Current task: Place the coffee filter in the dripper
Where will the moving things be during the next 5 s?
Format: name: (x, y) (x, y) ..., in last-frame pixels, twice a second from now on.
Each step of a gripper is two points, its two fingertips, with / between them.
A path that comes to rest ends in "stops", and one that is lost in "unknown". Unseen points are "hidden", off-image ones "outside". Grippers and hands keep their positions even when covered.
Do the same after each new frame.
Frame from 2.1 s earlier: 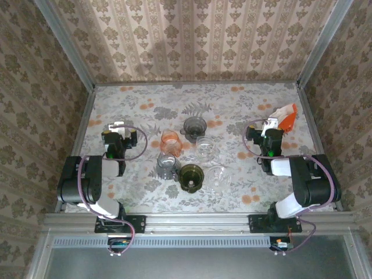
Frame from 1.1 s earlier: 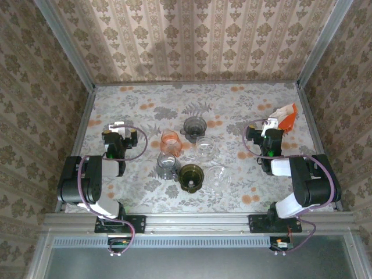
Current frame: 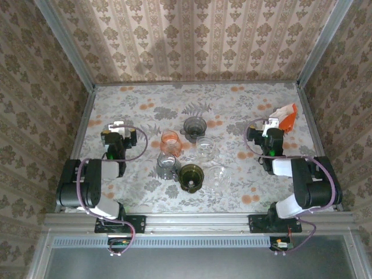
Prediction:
clear glass dripper: (218, 178) (218, 178) (218, 178) (218, 178) (218, 178) (218, 178) (219, 176) (219, 171) (225, 164) (231, 156) (237, 149)
robot's left gripper: (109, 131)/(130, 130) (102, 121)/(125, 117) (85, 136)/(97, 121) (117, 125)/(132, 116) (123, 130)/(144, 125) (118, 129)/(141, 124) (120, 127)/(143, 120) (123, 126)/(145, 120) (130, 126)/(151, 122) (131, 129)/(152, 125) (131, 132)/(152, 128)
robot's right gripper: (252, 127)/(273, 128) (243, 119)/(265, 120) (253, 119)/(271, 131) (230, 154)/(246, 157) (221, 187)/(240, 185) (213, 191)/(230, 186) (214, 189)/(227, 185) (212, 187)/(230, 182) (211, 178)/(230, 175) (223, 165)/(240, 166) (225, 156)/(243, 158)

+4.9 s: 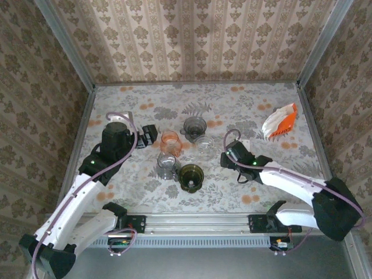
dark green dripper: (191, 177) (191, 177) (191, 177) (191, 177) (196, 173) (205, 167) stops
grey glass carafe: (167, 166) (167, 166) (167, 166) (167, 166) (167, 166) (167, 166) (167, 166) (168, 167) (176, 181) (193, 189) (194, 191)
robot's left gripper: (131, 131)/(152, 127) (131, 132)/(152, 128) (131, 132)/(152, 128) (130, 132)/(151, 128) (131, 132)/(151, 129) (127, 134)/(148, 129) (124, 134)/(144, 129) (122, 134)/(143, 129) (116, 136)/(136, 129) (116, 138)/(132, 128) (120, 136)/(136, 127)
robot's right gripper: (226, 157)/(243, 159) (207, 168)/(222, 163) (191, 182)/(209, 171) (179, 184)/(195, 167) (189, 181)/(205, 166) (189, 177)/(206, 162) (169, 184)/(180, 173) (172, 179)/(177, 175) (185, 190)/(187, 187) (205, 200)/(208, 197) (205, 201)/(215, 191)

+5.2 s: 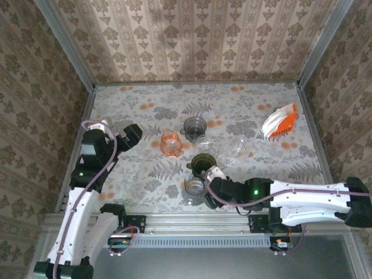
clear glass dripper: (238, 149) (238, 149) (238, 149) (231, 149) (222, 150) (213, 150) (205, 163) (197, 176) (194, 181) stops
robot's left gripper: (123, 137)/(138, 127) (148, 145)/(163, 142) (147, 148)/(165, 146) (147, 148)/(164, 145) (147, 148)/(164, 145) (145, 147)/(163, 145) (141, 147)/(159, 145) (139, 147)/(157, 144) (140, 147)/(157, 144) (140, 145)/(158, 142) (144, 147)/(161, 144)
robot's right gripper: (206, 195)/(219, 185) (224, 168)/(239, 166) (226, 164)/(240, 164) (230, 159)/(236, 160) (235, 158)/(237, 158) (221, 164)/(222, 163) (206, 187)/(207, 185) (207, 191)/(208, 190) (201, 198)/(214, 184) (220, 158)/(235, 153) (268, 129)/(283, 137)

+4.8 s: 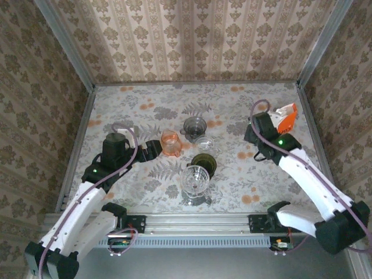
orange coffee filter pack: (280, 121) (280, 121) (280, 121) (273, 118) (261, 113) (248, 109) (242, 109) (239, 113) (236, 114) stops
robot's right gripper: (252, 131)/(269, 136) (280, 121)/(293, 130) (288, 114)/(299, 122) (290, 112)/(297, 118) (291, 116)/(292, 116) (264, 94)/(264, 94) (246, 99)/(246, 99) (243, 100)/(244, 100) (239, 104)/(250, 102) (241, 95)/(246, 95) (231, 110)/(235, 109)

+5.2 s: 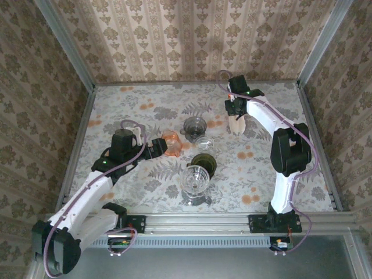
white paper coffee filter: hidden hidden (237, 119) (231, 128) (223, 142) (213, 158) (202, 176) (201, 177) (202, 175) stops
robot's left gripper: (150, 148)/(165, 144) (150, 148)/(165, 144) (150, 148)/(165, 144) (150, 148)/(166, 144) (149, 146)/(165, 143) (150, 146)/(165, 143) (152, 146)/(167, 145) (166, 154)/(180, 160) (177, 165)/(191, 178) (182, 163)/(195, 176) (181, 159)/(196, 174)
robot's right gripper: (232, 110)/(236, 109) (234, 110)/(237, 109) (235, 111)/(236, 111) (239, 102)/(240, 102) (237, 121)/(238, 121) (214, 157)/(214, 157) (206, 166)/(206, 166) (206, 165)/(206, 165) (205, 162)/(205, 162) stops

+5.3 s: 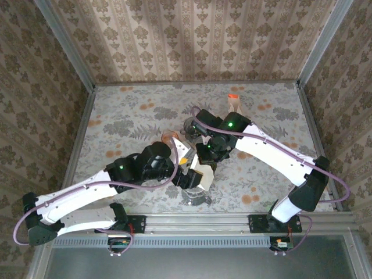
white paper coffee filter: (202, 174) (201, 175) (199, 176) (196, 176) (195, 177) stops
robot's left gripper: (187, 161)/(201, 175) (188, 166)/(196, 174) (183, 164)/(193, 172) (181, 168)/(190, 175) (178, 171)/(188, 177) (179, 169)/(187, 175) (176, 174)/(183, 178) stops
robot's right gripper: (204, 162)/(205, 162) (202, 161)/(208, 160) (208, 164)/(219, 162) (203, 172)/(214, 168) (204, 176)/(213, 173) (203, 177)/(212, 174) (203, 177)/(213, 173) (194, 175)/(207, 170) (194, 179)/(207, 173) (194, 181)/(207, 175) (194, 182)/(207, 176)

